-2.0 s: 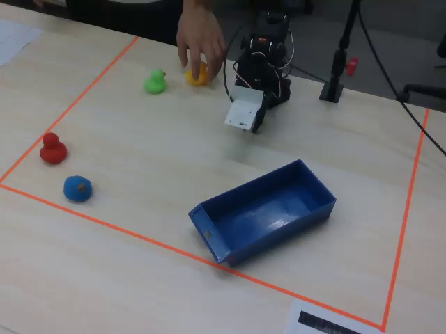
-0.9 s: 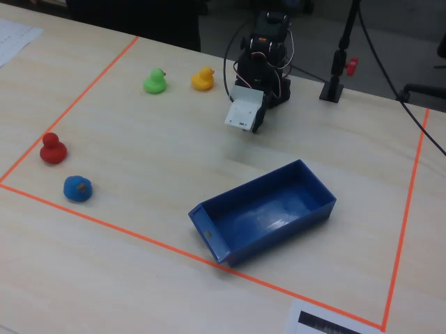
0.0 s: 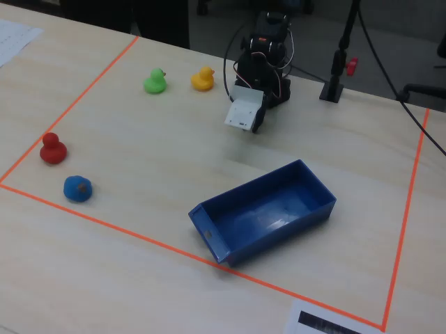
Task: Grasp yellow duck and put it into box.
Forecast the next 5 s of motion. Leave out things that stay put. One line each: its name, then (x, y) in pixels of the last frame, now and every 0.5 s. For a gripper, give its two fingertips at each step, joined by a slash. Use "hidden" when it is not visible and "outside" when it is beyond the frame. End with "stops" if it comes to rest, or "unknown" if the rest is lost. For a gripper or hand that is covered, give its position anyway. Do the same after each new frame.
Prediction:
gripper: (246, 132)/(250, 133) (246, 132)/(250, 133) (246, 132)/(250, 133) (239, 139)/(239, 139) (179, 103)/(179, 103) (130, 28)/(130, 28) (194, 36)/(194, 36) (186, 35)/(186, 35) (206, 55)/(205, 56) (213, 59)/(203, 67) (218, 69)/(208, 77)

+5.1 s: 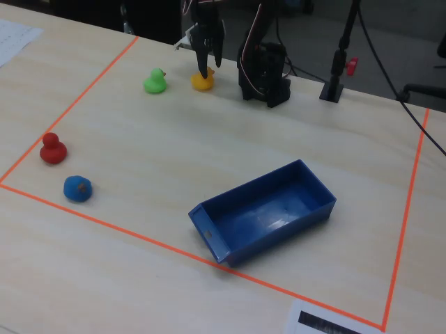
yellow rubber duck: (203, 79) (203, 79) (203, 78) (193, 71) (168, 76) (223, 125) (277, 175) (274, 206) (272, 212) stops
gripper: (218, 70)/(208, 79) (213, 66)/(203, 74) (212, 70)/(206, 75) (202, 64)/(200, 66) (165, 67)/(165, 68) (237, 113)/(240, 114) (273, 167)/(276, 168) (262, 199)/(273, 203) (228, 161)/(230, 162) (240, 118)/(240, 118) (248, 126)/(248, 126)

